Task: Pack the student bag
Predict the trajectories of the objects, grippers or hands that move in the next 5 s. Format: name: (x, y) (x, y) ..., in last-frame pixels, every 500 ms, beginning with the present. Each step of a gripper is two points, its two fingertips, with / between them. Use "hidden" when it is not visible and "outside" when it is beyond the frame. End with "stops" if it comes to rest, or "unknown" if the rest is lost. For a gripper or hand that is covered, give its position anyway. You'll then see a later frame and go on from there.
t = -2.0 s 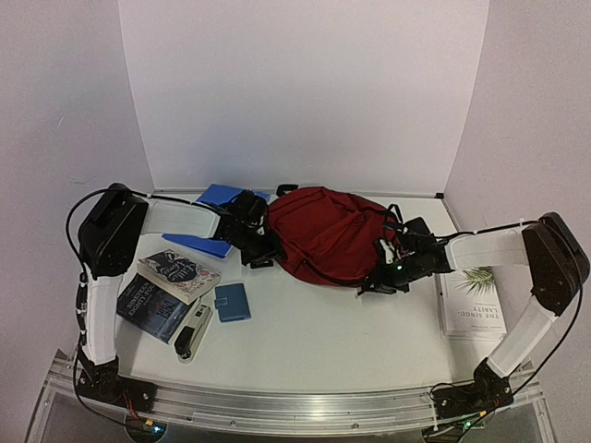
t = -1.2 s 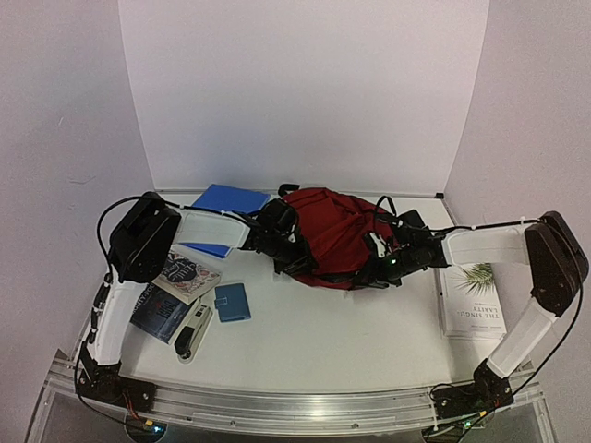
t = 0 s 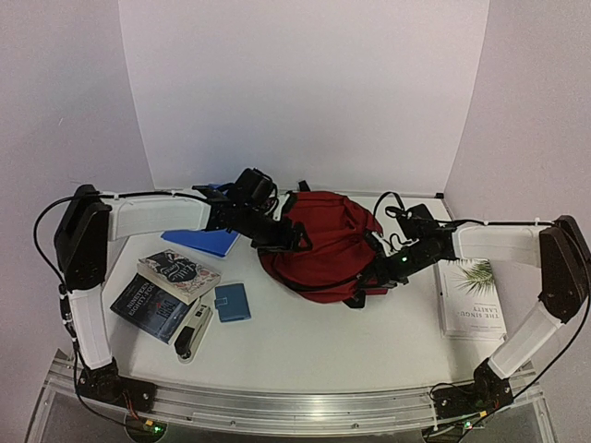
red backpack: (320, 246) (320, 247) (320, 249) (317, 252) (314, 256) (314, 256) (312, 257) (312, 258) (315, 261) stops
robot's left gripper: (288, 249)/(310, 248) (325, 276)/(337, 281) (322, 295)/(322, 295) (293, 269)/(293, 269) (305, 270)/(325, 287) (327, 288)/(332, 293) (319, 295)/(319, 295) (307, 290)/(308, 290) (296, 292)/(297, 293) (291, 300)/(292, 301) (278, 293)/(287, 306)
robot's right gripper: (359, 286)/(359, 286) (356, 283)/(356, 283) (368, 276)/(368, 276) (373, 279)/(373, 279) (356, 287)/(356, 287) (356, 283)/(356, 283) (367, 277)/(367, 277) (368, 266)/(368, 266) (369, 298)/(369, 298) (364, 309)/(364, 309) (375, 285)/(375, 285)

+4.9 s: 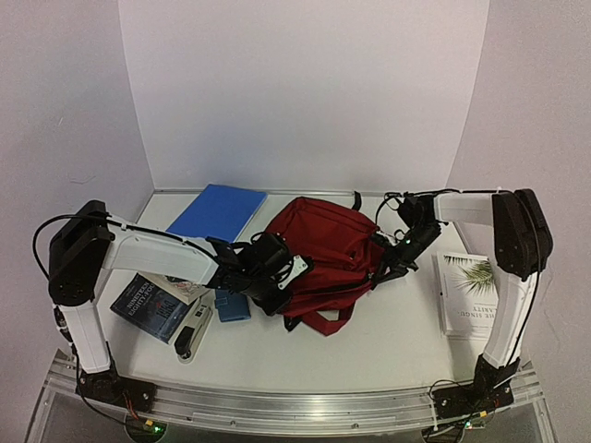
red backpack: (319, 258) (317, 262) (314, 265) (311, 266) (314, 266) (319, 270) stops
robot's left gripper: (282, 295)/(288, 302) (312, 272)/(325, 293) (333, 287)/(344, 306) (331, 292)/(331, 293) (323, 291)/(326, 296) (329, 299)/(337, 318) (342, 306)/(349, 322) (344, 302)/(352, 318) (341, 291)/(349, 304) (342, 294)/(342, 294) (340, 297)/(340, 298)
robot's right gripper: (375, 282)/(375, 282) (360, 291)/(360, 291) (359, 286)/(359, 286) (363, 282)/(363, 282) (368, 282)/(368, 282) (367, 292)/(367, 292) (363, 287)/(363, 287) (365, 286)/(365, 286) (364, 284)/(364, 284) (366, 282)/(366, 282) (370, 290)/(370, 290)

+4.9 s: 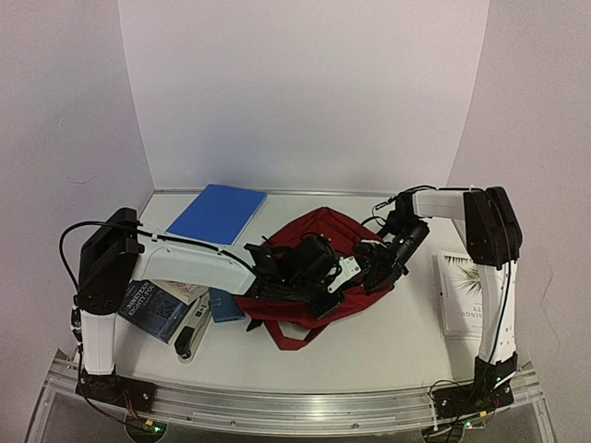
red backpack: (316, 273) (330, 261) (335, 257) (334, 257) (332, 257) (330, 259) (333, 259) (338, 258) (340, 261) (340, 266) (340, 272)
robot's left gripper: (340, 297)/(340, 298) (339, 290)/(346, 301) (269, 263)/(291, 268) (238, 280)/(261, 277) (233, 281)/(257, 277) (229, 283)/(251, 281) (268, 265)/(290, 269) (289, 298)/(301, 304) (282, 312)/(293, 319) (290, 275)/(307, 280) (291, 232)/(305, 229)
robot's right gripper: (370, 290)/(370, 290) (387, 268)/(387, 268) (384, 244)/(394, 236) (330, 289)/(337, 278) (326, 301)/(331, 293) (325, 283)/(325, 283) (348, 211)/(348, 211) (365, 194)/(365, 194) (389, 252)/(389, 252) (380, 254)/(380, 254) (382, 248)/(382, 248)

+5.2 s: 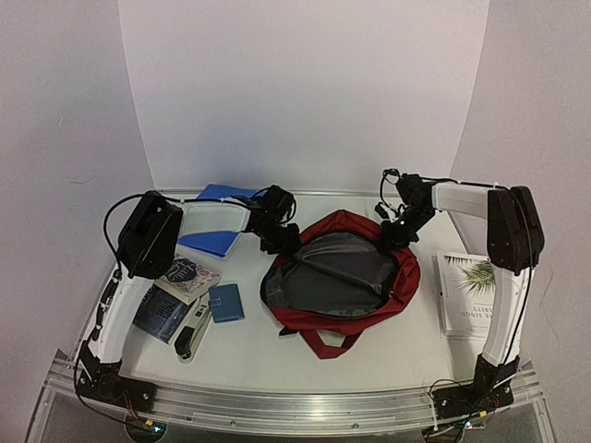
large blue folder: (216, 220) (216, 220) (216, 220) (216, 220) (216, 220) (216, 220) (217, 219) (220, 216) (223, 206) (237, 191) (271, 185)
robot's left gripper: (285, 251)/(299, 249) (267, 236)/(289, 233) (209, 221)/(233, 217) (199, 262)/(219, 250) (216, 251)/(229, 235) (215, 261)/(222, 245) (220, 252)/(222, 242) (223, 245)/(224, 237) (228, 210)/(228, 210) (246, 194)/(246, 194) (276, 166)/(276, 166)
robot's right gripper: (381, 250)/(384, 249) (372, 248)/(392, 246) (373, 210)/(393, 208) (373, 212)/(393, 212) (373, 212)/(393, 213) (374, 212)/(395, 212) (375, 214)/(396, 214) (375, 214)/(396, 215) (371, 201)/(392, 205) (347, 173)/(361, 198) (341, 183)/(361, 166)

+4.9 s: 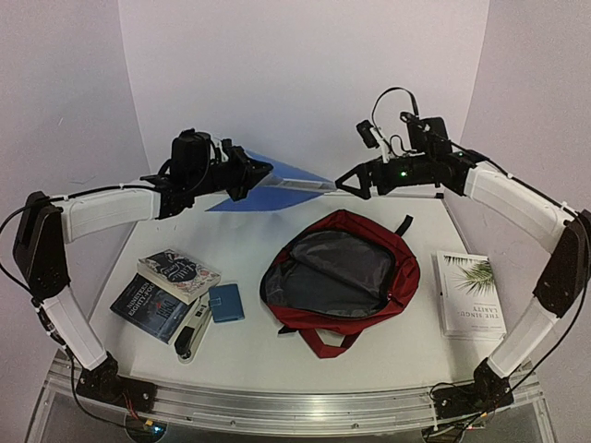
large blue folder: (269, 185) (284, 186) (301, 185) (310, 190) (313, 211) (314, 237) (313, 252) (300, 255) (272, 249) (220, 230) (210, 225)
robot's left gripper: (271, 168)/(271, 168) (292, 167)/(292, 167) (299, 171)/(299, 171) (299, 163)/(302, 151) (238, 132)/(251, 106) (229, 165)/(250, 155) (258, 207)/(274, 211) (287, 209)/(290, 211) (243, 196)/(243, 196) (174, 206)/(174, 206) (163, 201)/(163, 201)
robot's right gripper: (337, 184)/(357, 175) (329, 203)/(342, 169) (323, 208)/(331, 183) (330, 191)/(331, 188) (341, 180)/(343, 178) (350, 214)/(351, 211) (347, 244)/(347, 242) (343, 224)/(342, 222) (353, 197)/(362, 193) (335, 272)/(347, 252) (326, 289)/(338, 264)

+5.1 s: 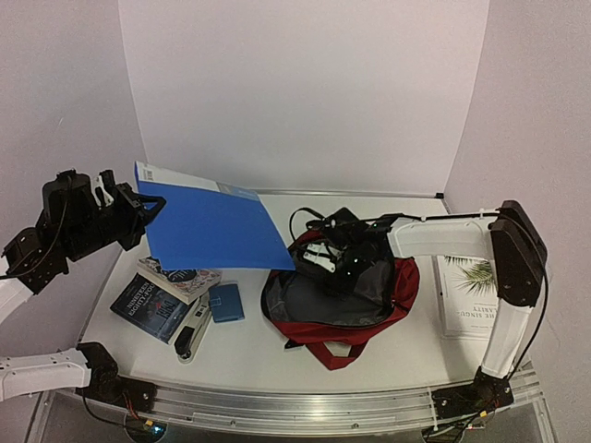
red backpack: (340, 284) (329, 278) (307, 265) (300, 262) (286, 258) (281, 258) (285, 259) (292, 264) (304, 269) stops
large blue folder: (210, 224) (208, 234) (233, 252) (251, 253) (263, 240) (280, 240) (291, 243) (295, 255) (296, 263) stops
robot's left gripper: (163, 201)/(163, 201) (160, 212)/(160, 212) (186, 226)/(186, 226) (200, 226)/(200, 226) (218, 224)/(218, 224) (249, 222)/(249, 222) (260, 232)/(264, 227) (242, 251)/(270, 238) (208, 233)/(235, 221) (228, 259)/(243, 254) (239, 221)/(240, 220)
robot's right gripper: (327, 292)/(338, 268) (327, 261)/(327, 261) (320, 213)/(320, 213) (313, 228)/(313, 228) (302, 207)/(302, 207) (289, 203)/(289, 203) (290, 201)/(290, 201) (304, 220)/(304, 220) (314, 225)/(314, 225) (317, 225)/(317, 225) (321, 225)/(321, 225)

